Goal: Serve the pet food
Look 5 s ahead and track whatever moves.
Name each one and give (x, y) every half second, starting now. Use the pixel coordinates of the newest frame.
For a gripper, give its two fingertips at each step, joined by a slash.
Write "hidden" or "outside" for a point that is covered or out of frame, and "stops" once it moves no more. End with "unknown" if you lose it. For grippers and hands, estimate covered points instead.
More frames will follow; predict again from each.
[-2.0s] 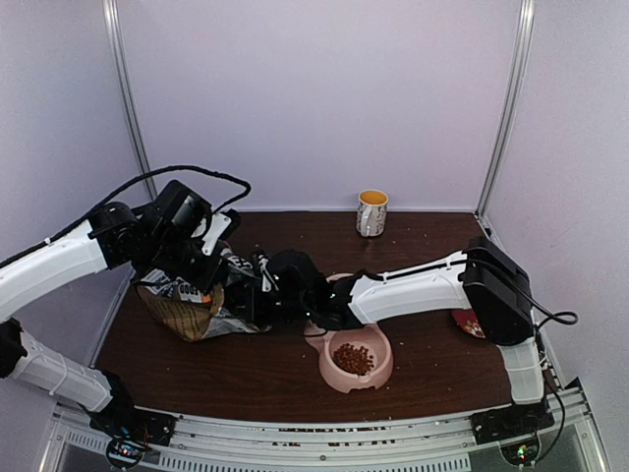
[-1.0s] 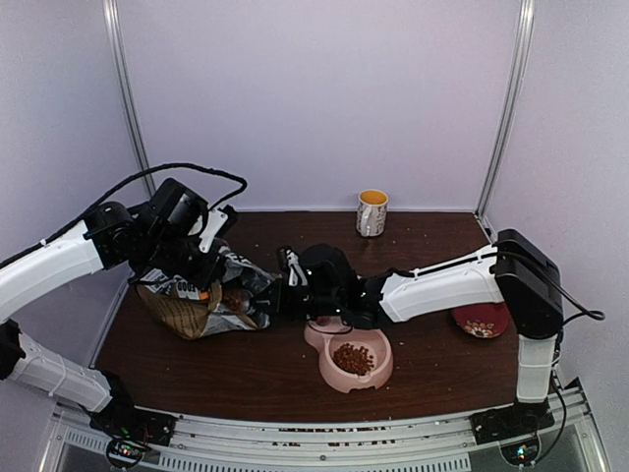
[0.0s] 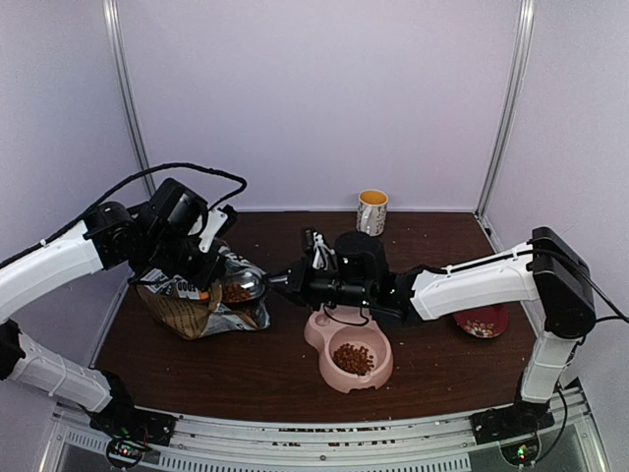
metal scoop: (253, 285) (255, 291) (264, 293) (277, 295) (299, 294) (332, 288) (361, 283) (378, 282) (381, 289) (387, 291) (389, 288)
robot's right gripper: (265, 279)/(267, 280) (268, 288)/(268, 289) (281, 290)/(281, 292) (299, 293)/(299, 294) (317, 297)/(318, 299) (350, 292)/(350, 294) (382, 283)/(382, 285) (396, 285)/(396, 287) (396, 288)/(397, 289) (401, 290)/(401, 291) (401, 288)/(402, 289)

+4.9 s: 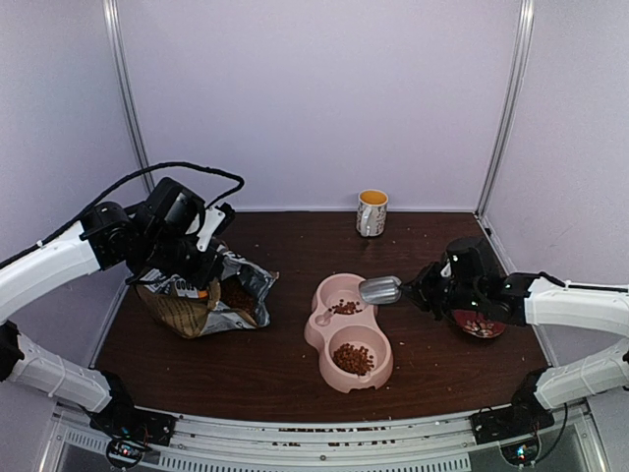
metal scoop: (389, 289) (388, 284) (361, 283) (334, 282) (299, 290) (273, 296) (262, 292) (259, 302) (263, 316) (263, 324) (261, 332)
robot's left gripper: (220, 268)/(220, 268) (220, 268)/(220, 268) (220, 268)/(220, 268) (220, 268)/(220, 269) (220, 268)/(220, 269) (220, 268)/(220, 269) (220, 269)/(220, 269) (220, 269)/(221, 269) (227, 276)/(227, 276) (229, 291)/(229, 291) (227, 295)/(227, 295)
robot's right gripper: (401, 288)/(402, 290) (399, 283)/(400, 284) (383, 274)/(384, 275) (353, 281)/(354, 282) (313, 289)/(315, 290) (287, 292)/(288, 293) (277, 289)/(278, 289) (266, 296)/(268, 297) (272, 319)/(274, 320) (269, 334)/(270, 335) (262, 341)/(264, 343)

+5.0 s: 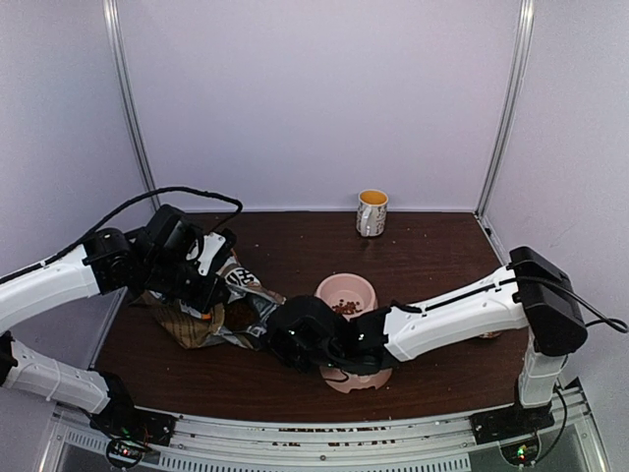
metal scoop: (260, 332) (255, 338) (251, 334) (243, 324) (251, 332) (250, 333) (249, 335) (248, 333) (247, 331) (248, 319) (246, 314)
robot's right gripper: (261, 342)/(264, 345) (257, 360)/(270, 370) (247, 360)/(276, 370) (255, 361)/(287, 352) (269, 371)/(291, 356) (257, 359)/(273, 347) (255, 360)/(271, 348) (256, 353)/(267, 345) (259, 349)/(262, 346) (262, 341)/(266, 338) (260, 332)/(264, 330)

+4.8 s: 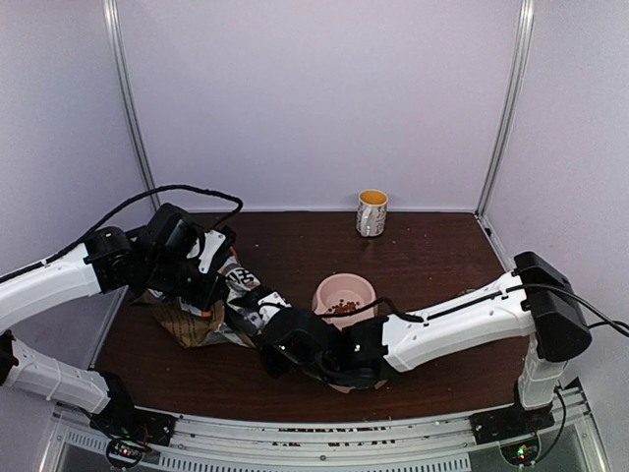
robot's right gripper: (260, 337)/(264, 335) (259, 317)/(263, 316) (244, 306)/(248, 306) (254, 320)/(258, 321) (257, 317)/(261, 317) (244, 306)/(248, 306) (238, 317)/(242, 316) (233, 321)/(236, 322) (243, 321)/(246, 323) (249, 313)/(252, 314) (255, 307)/(257, 309)

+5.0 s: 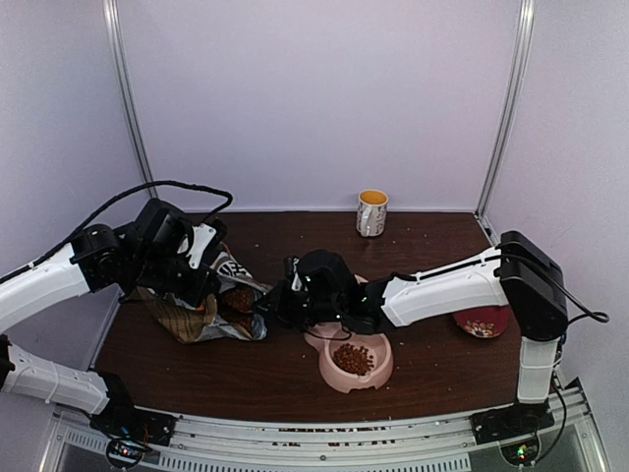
metal scoop: (248, 302) (252, 300) (253, 302) (255, 303) (259, 307) (265, 311) (271, 316) (280, 322) (299, 312) (328, 292) (356, 282)
robot's left gripper: (217, 285)/(217, 285) (217, 284)/(217, 284) (216, 283)/(217, 284) (214, 281)/(214, 281) (212, 279)/(212, 279) (212, 279)/(212, 279) (211, 278)/(212, 279) (211, 278)/(212, 278) (211, 278)/(211, 278) (210, 277)/(210, 277) (205, 274)/(205, 274)
robot's right gripper: (256, 306)/(258, 308) (260, 306)/(262, 308) (262, 310)/(264, 312) (264, 311)/(266, 313) (274, 317)/(276, 319) (281, 322)/(282, 324) (286, 323)/(287, 326) (294, 332)/(295, 334) (316, 320)/(317, 322) (345, 299)/(346, 302) (370, 292)/(371, 294)

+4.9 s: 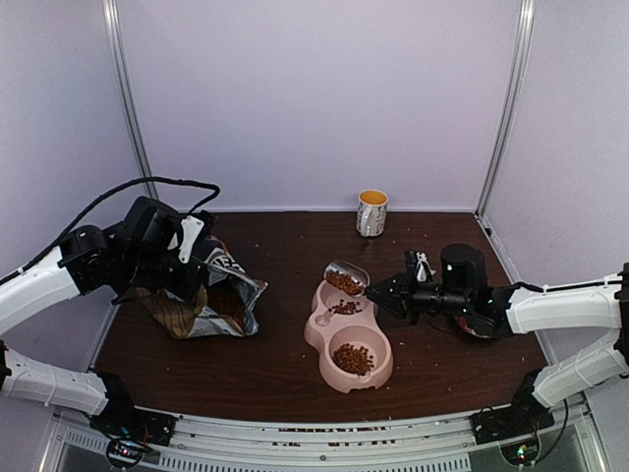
metal scoop: (355, 281) (366, 287) (374, 286) (376, 285) (378, 284) (377, 286) (374, 289) (358, 282) (322, 298) (289, 311) (266, 310)
robot's left gripper: (205, 274)/(205, 274) (203, 274)/(203, 274) (202, 275)/(202, 275) (202, 275)/(202, 275) (201, 275)/(201, 275) (201, 275)/(201, 275) (201, 274)/(201, 275) (206, 278)/(206, 278) (217, 277)/(217, 277) (224, 273)/(224, 273) (229, 273)/(229, 273)
robot's right gripper: (366, 292)/(367, 294) (378, 297)/(380, 299) (382, 294)/(384, 296) (387, 296)/(389, 298) (387, 291)/(389, 292) (381, 295)/(384, 296) (378, 299)/(381, 299) (369, 288)/(373, 288) (340, 310)/(343, 309) (308, 339)/(310, 337) (274, 321)/(277, 320)

